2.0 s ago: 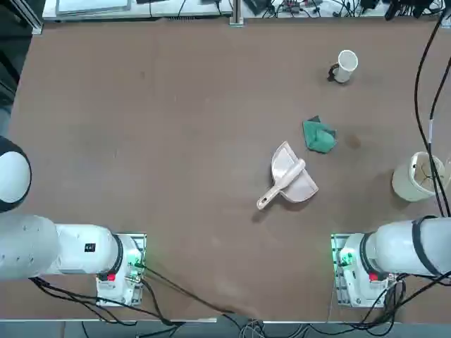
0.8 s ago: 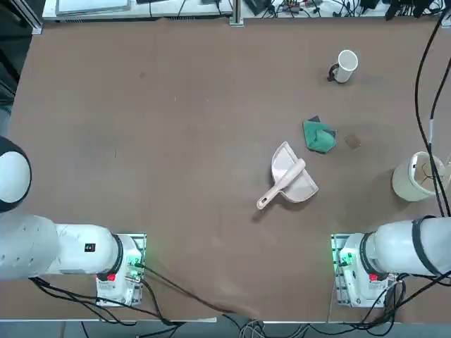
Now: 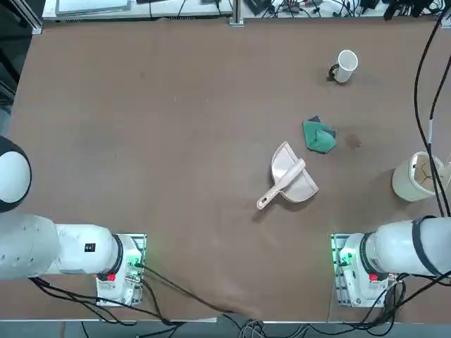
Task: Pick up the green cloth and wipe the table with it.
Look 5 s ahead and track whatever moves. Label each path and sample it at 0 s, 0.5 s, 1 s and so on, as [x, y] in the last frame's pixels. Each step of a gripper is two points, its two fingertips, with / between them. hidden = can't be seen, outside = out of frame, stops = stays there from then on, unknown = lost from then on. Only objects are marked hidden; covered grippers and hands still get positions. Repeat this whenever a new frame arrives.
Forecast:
right gripper: [387, 19]/[416, 17] [385, 20]/[414, 17] [367, 39]/[392, 37] [346, 63]/[368, 60] [324, 95]/[344, 94] [315, 122]/[333, 121] [313, 138]/[331, 137] [311, 142]/[329, 141] [311, 143]/[329, 143] [311, 145]/[326, 145] [316, 141]/[321, 142]

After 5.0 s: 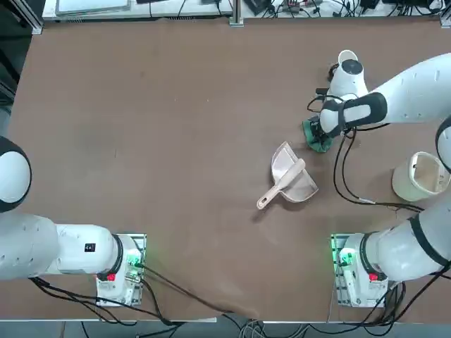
green cloth: [318, 135] [317, 130] [324, 134] [354, 134] [367, 135] [362, 142] [350, 144] [335, 144] [334, 144] [350, 143] [371, 145]
right gripper: [316, 141]/[321, 142] [316, 130]/[321, 131] [332, 126]/[336, 127] [362, 120]/[366, 120] [371, 121]/[375, 122] [360, 129]/[364, 129] [340, 134]/[344, 134] [322, 136]/[326, 136] [323, 134]/[327, 135] [349, 131]/[353, 132] [371, 132]/[375, 134]

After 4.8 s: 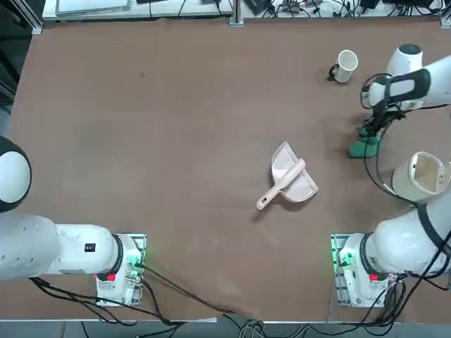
green cloth: [365, 144] [377, 146] [354, 147] [330, 148] [332, 145] [348, 138] [356, 129] [343, 131] [331, 132] [319, 124] [312, 111]
right gripper: [366, 132]/[370, 133] [376, 133]/[379, 134] [346, 134]/[350, 135] [317, 134]/[321, 136] [323, 128]/[326, 130] [352, 123]/[356, 124] [362, 117]/[366, 119] [342, 119]/[346, 120] [323, 121]/[326, 122] [317, 109]/[320, 110] [315, 95]/[319, 96]

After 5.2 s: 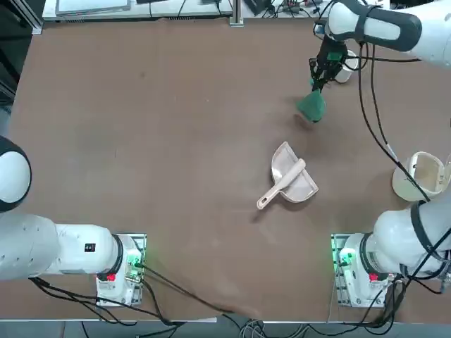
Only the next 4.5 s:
green cloth: [311, 105] [304, 112] [296, 119] [292, 125] [291, 126] stops
right gripper: [314, 89]/[317, 90] [306, 99]/[310, 100] [299, 109]/[303, 110] [295, 113]/[304, 113] [292, 108]/[311, 108] [311, 77]/[331, 77] [347, 44]/[370, 40] [365, 33]/[389, 29] [382, 23]/[409, 19] [391, 18]/[419, 13]

